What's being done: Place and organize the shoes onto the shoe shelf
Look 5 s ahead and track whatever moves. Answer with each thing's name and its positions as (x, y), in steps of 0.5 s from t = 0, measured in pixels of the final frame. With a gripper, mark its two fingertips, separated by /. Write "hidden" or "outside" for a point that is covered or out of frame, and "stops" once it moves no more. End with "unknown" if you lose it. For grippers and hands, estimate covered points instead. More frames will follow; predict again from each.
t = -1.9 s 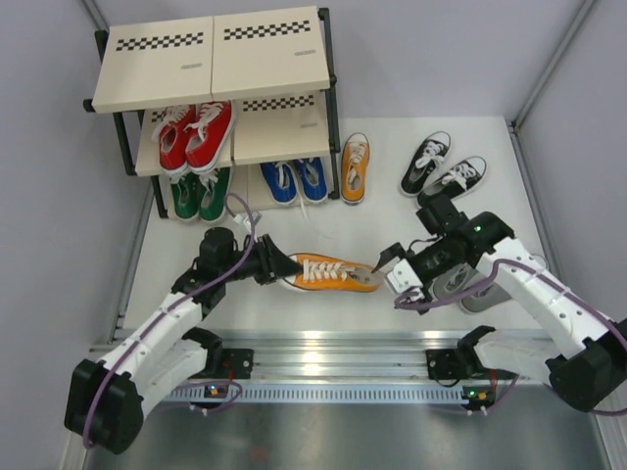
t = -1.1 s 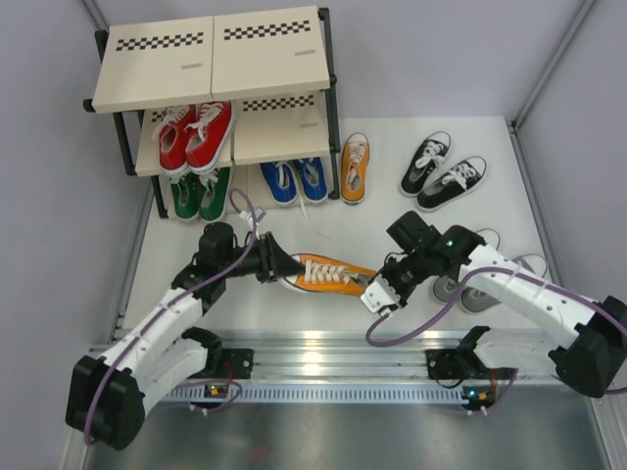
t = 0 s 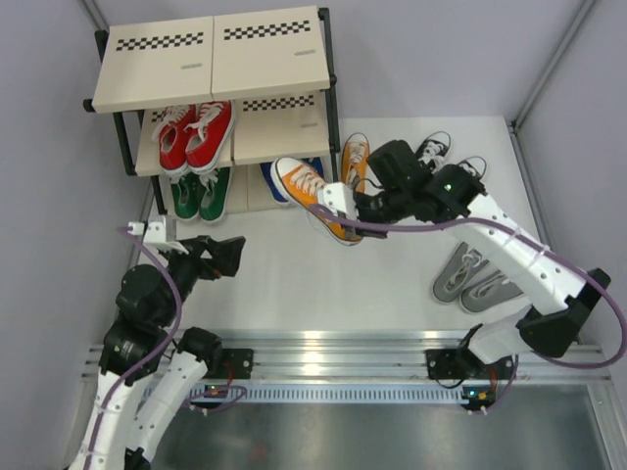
orange sneaker: (315, 200) (298, 131) (303, 123) (306, 122) stops
orange sneaker: (355, 168) (355, 168) (355, 168) (355, 168) (355, 168) (355, 168) (355, 168) (355, 168) (355, 168) (366, 189) (379, 212)
robot's left gripper: (210, 236)/(241, 236) (210, 253)/(239, 254) (210, 255)/(238, 255) (212, 256)/(240, 257) (212, 256)/(240, 257) (212, 256)/(240, 257) (216, 256)/(243, 256) (246, 266)/(269, 260) (254, 272)/(275, 265) (259, 274)/(278, 265) (277, 278)/(292, 268)
robot's right gripper: (345, 235)/(345, 234) (300, 165)/(300, 164) (300, 151)/(301, 150) (298, 140)/(300, 136) (298, 133)/(302, 123) (294, 152)/(301, 128) (324, 164)/(337, 132) (364, 174)/(391, 164) (351, 175)/(370, 176) (363, 182)/(364, 182) (393, 211)/(394, 211)

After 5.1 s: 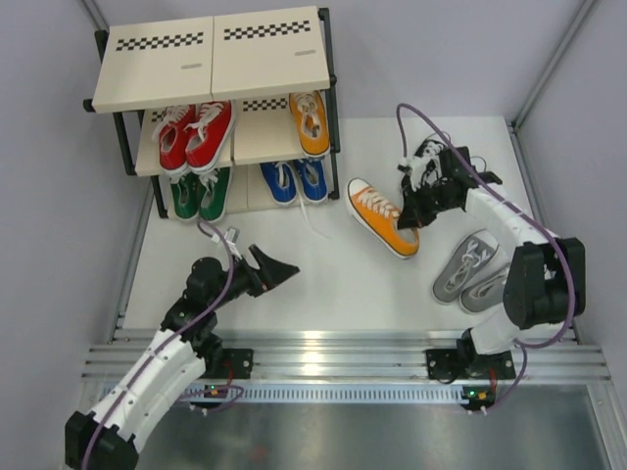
orange sneaker: (382, 218) (367, 269) (357, 281) (342, 288) (335, 289) (335, 289) (333, 283) (323, 249) (308, 211) (275, 154) (270, 135)
robot's left gripper: (283, 276)/(298, 268) (311, 284)/(326, 280) (321, 277)/(329, 273) (310, 281)/(316, 280) (302, 284)/(308, 283) (304, 282)/(310, 280) (305, 282)/(310, 281) (286, 263)/(304, 261) (229, 256)/(249, 254) (229, 263)/(248, 261) (231, 264)/(250, 262)
robot's right gripper: (397, 226)/(398, 226) (383, 269)/(383, 269) (372, 279)/(372, 278) (380, 283)/(374, 246) (388, 323)/(371, 304) (377, 310)/(366, 295) (378, 311)/(375, 307) (375, 300)/(375, 299) (340, 255)/(339, 254) (281, 198)/(281, 197) (270, 178)/(270, 177)

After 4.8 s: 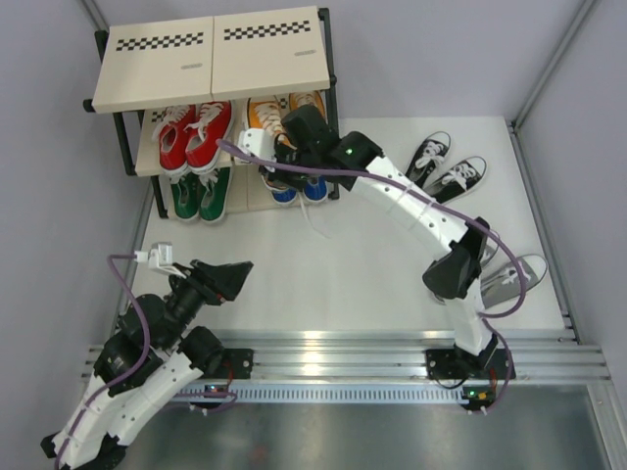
orange sneaker: (270, 138) (270, 129) stops
robot's left gripper: (231, 264)/(249, 262) (234, 266)/(252, 263) (235, 267)/(253, 264) (237, 268)/(254, 265) (236, 268)/(254, 265) (253, 240)/(256, 239) (302, 196)/(302, 196) (345, 167)/(345, 167) (337, 156)/(337, 156) (326, 152)/(326, 152) (315, 147)/(315, 147)
robot's right gripper: (272, 183)/(272, 182) (267, 167)/(268, 166) (270, 162)/(270, 160) (265, 153)/(267, 143) (263, 160)/(269, 130) (294, 173)/(301, 133) (384, 215)/(394, 197) (398, 217)/(405, 206) (400, 216)/(406, 205) stops

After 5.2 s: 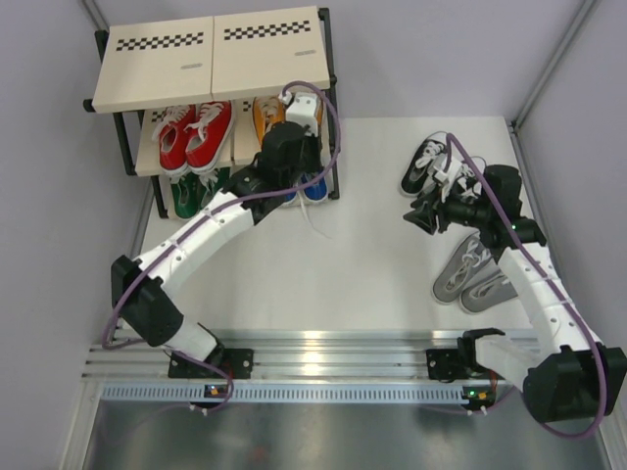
black sneaker: (452, 183) (452, 183) (452, 183) (452, 183) (450, 191) (423, 229) (374, 278) (367, 268) (367, 261) (366, 255) (359, 255)
robot's left gripper: (320, 145)/(320, 145) (275, 184)/(299, 193) (258, 247)/(279, 253) (258, 253)/(279, 257) (274, 263)/(292, 265) (304, 266)/(318, 266) (312, 262)/(324, 263) (311, 267)/(322, 268) (310, 264)/(321, 262) (311, 263)/(321, 259) (317, 262)/(322, 256)
robot's right gripper: (405, 215)/(411, 205) (421, 202)/(433, 193) (442, 195)/(461, 199) (438, 189)/(453, 197) (453, 197)/(454, 197) (427, 227)/(427, 226) (381, 263)/(381, 262) (374, 254)/(373, 253) (372, 248)/(372, 247) (371, 240)/(371, 239) (365, 237)/(365, 237)

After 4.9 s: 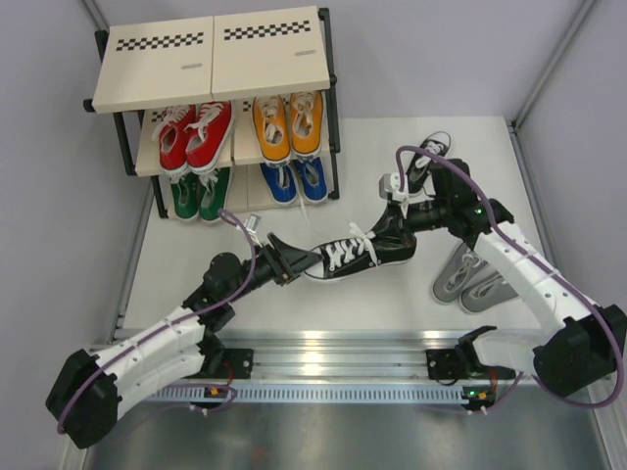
black sneaker: (360, 255) (357, 259) (339, 275) (341, 285) (343, 290) (344, 289) (345, 287) (348, 284) (349, 265) (338, 190) (313, 95)
robot's left gripper: (316, 262)/(322, 256) (317, 262)/(321, 260) (299, 264)/(305, 266) (304, 269)/(308, 271) (307, 274)/(312, 273) (308, 275)/(312, 274) (312, 271)/(315, 269) (313, 269)/(316, 266) (292, 247)/(306, 253) (233, 233)/(261, 244) (227, 256)/(253, 266)
robot's right gripper: (365, 238)/(365, 238) (370, 251)/(369, 242) (398, 299)/(382, 260) (387, 305)/(378, 275) (399, 324)/(386, 306) (400, 315)/(388, 301) (400, 317)/(388, 307) (394, 307)/(392, 305) (397, 296)/(396, 295) (378, 231)/(378, 230) (338, 155)/(338, 154)

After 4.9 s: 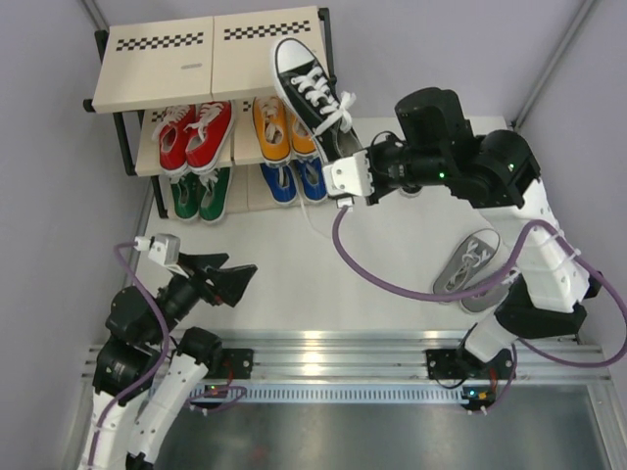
black sneaker: (316, 105) (297, 55) (295, 37) (295, 33) (295, 32) (296, 31) (290, 47) (289, 49) (289, 49) (288, 48) (285, 45)
robot's right gripper: (347, 167)/(347, 166) (312, 119)/(312, 117) (303, 97)/(303, 96) (303, 95)/(303, 91) (301, 92)/(301, 86) (299, 85)/(300, 72) (301, 84)/(306, 48) (299, 91)/(311, 37) (328, 89)/(330, 83) (306, 102)/(307, 99) (294, 94)/(295, 92)

